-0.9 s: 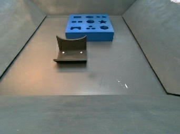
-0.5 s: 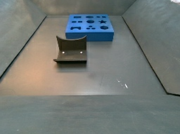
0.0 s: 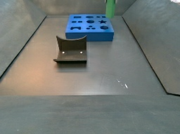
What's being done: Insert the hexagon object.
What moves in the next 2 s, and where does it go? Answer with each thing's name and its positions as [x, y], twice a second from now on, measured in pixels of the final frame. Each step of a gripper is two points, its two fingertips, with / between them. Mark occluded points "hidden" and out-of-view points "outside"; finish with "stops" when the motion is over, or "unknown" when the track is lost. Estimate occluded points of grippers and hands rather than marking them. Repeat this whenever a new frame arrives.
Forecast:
green hexagonal peg: [111, 5] [109, 11] [107, 17] [104, 21] [105, 25]
robot gripper: [106, 3]/[116, 4] [104, 8]/[114, 9] [102, 13]/[112, 15] [100, 18]/[109, 20] [100, 23]/[110, 24]

